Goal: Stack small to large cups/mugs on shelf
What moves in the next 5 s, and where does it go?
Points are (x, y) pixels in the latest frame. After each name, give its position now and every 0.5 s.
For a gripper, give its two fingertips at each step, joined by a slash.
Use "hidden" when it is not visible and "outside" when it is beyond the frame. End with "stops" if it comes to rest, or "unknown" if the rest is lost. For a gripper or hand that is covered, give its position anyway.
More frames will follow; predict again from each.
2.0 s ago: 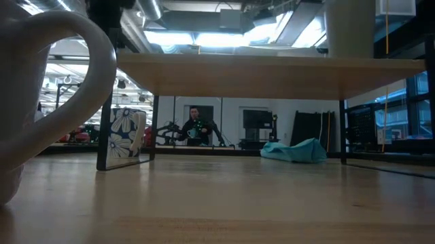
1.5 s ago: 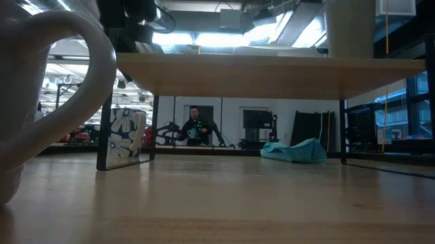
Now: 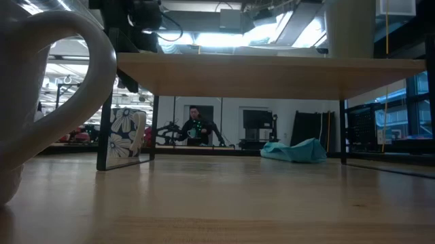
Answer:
blue and white floral mug: (126, 133) (126, 133) (126, 133) (127, 133) (128, 133) (126, 112) (129, 78) (153, 25) (183, 10) (203, 15) (222, 19)
left gripper: (135, 93)/(122, 88) (135, 108)/(127, 104) (134, 119)/(129, 115) (134, 120)/(129, 117) (133, 120)/(129, 118) (130, 99)/(126, 97) (130, 66)/(126, 64) (147, 15)/(143, 13) (175, 2)/(171, 0) (193, 3)/(189, 2) (212, 5)/(208, 3)

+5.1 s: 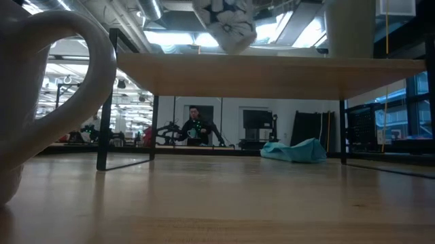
blue and white floral mug: (226, 20) (226, 26) (226, 29) (224, 31) (220, 33) (217, 26) (211, 24) (210, 24) (209, 23) (208, 22) (203, 21)
left gripper: (215, 5)/(211, 3) (212, 15)/(208, 13) (210, 21)/(206, 19) (209, 22)/(204, 21) (206, 24)/(202, 23) (205, 15)/(201, 14) (203, 11)/(198, 9) (201, 10)/(197, 8) (200, 8)/(196, 7) (200, 7)/(196, 6) (195, 6)/(191, 4)
right gripper: outside outside outside outside outside outside (262, 1)/(266, 3) (254, 12)/(258, 14) (246, 18)/(250, 21) (240, 19)/(244, 22) (240, 12)/(242, 31)

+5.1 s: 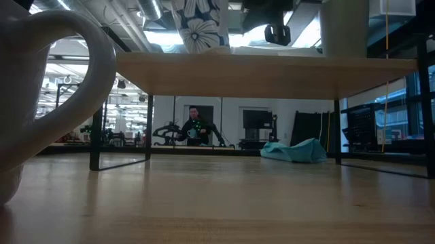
blue and white floral mug: (201, 21) (205, 21) (202, 24) (199, 26) (200, 29) (205, 32) stops
left gripper: (194, 5)/(190, 4) (196, 5)/(192, 4) (196, 8)/(192, 6) (195, 10)/(191, 9) (196, 13)/(192, 12) (199, 18)/(195, 16) (200, 20)/(195, 18) (198, 21)/(193, 20) (191, 24)/(185, 23) (180, 27)/(174, 25) (175, 30)/(168, 28)
right gripper: (241, 9)/(242, 33) (234, 5)/(231, 32) (230, 6)/(228, 33) (227, 6)/(224, 34) (226, 8)/(223, 35) (227, 10)/(226, 35) (229, 11)/(228, 34) (234, 16)/(235, 36) (239, 25)/(240, 49) stops

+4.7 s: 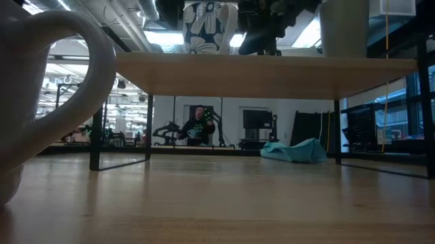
blue and white floral mug: (208, 33) (208, 33) (210, 33) (220, 33) (235, 33) (243, 32) (249, 32) (255, 32) (264, 32) (264, 32) (271, 32)
left gripper: (175, 28)/(169, 26) (175, 34)/(167, 31) (179, 44)/(171, 42) (194, 54)/(187, 52) (210, 58)/(203, 56) (219, 57)/(213, 56) (227, 54)/(221, 54) (235, 52)/(229, 52) (239, 49)/(239, 41) (237, 54)/(235, 50) (245, 48)/(247, 41)
right gripper: (239, 28)/(239, 54) (242, 24)/(240, 49) (245, 22)/(241, 47) (247, 22)/(245, 45) (254, 21)/(253, 39) (262, 21)/(261, 37) (270, 23)/(269, 36) (277, 24)/(277, 36) (280, 23)/(280, 34) stops

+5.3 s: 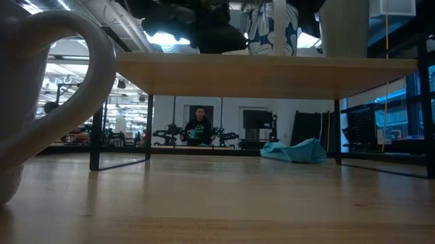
left gripper: (247, 47)/(249, 40) (249, 36)/(251, 28) (226, 58)/(221, 55) (235, 28)/(232, 24) (224, 54)/(221, 49) (227, 52)/(226, 47) (225, 53)/(225, 48) (224, 55)/(224, 50) (222, 58)/(220, 54) stops
right gripper: (283, 22)/(283, 33) (283, 22)/(283, 33) (283, 22)/(283, 33) (283, 20)/(283, 30) (281, 14)/(281, 24) (279, 7)/(279, 16) (273, 5)/(273, 14) (272, 5)/(272, 14) (271, 5)/(271, 14) stops

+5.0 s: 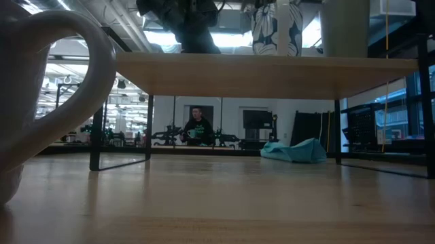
blue and white floral mug: (277, 32) (277, 32) (277, 32) (277, 32) (277, 32) (277, 32) (277, 32) (277, 32) (280, 32) (287, 32) (293, 31)
left gripper: (221, 58)/(219, 54) (224, 51)/(224, 46) (224, 51)/(224, 46) (224, 51)/(224, 46) (224, 52)/(224, 47) (223, 53)/(223, 48) (225, 52)/(225, 47) (227, 49)/(229, 42) (232, 46)/(234, 39) (239, 44)/(241, 36) (245, 42)/(247, 34)

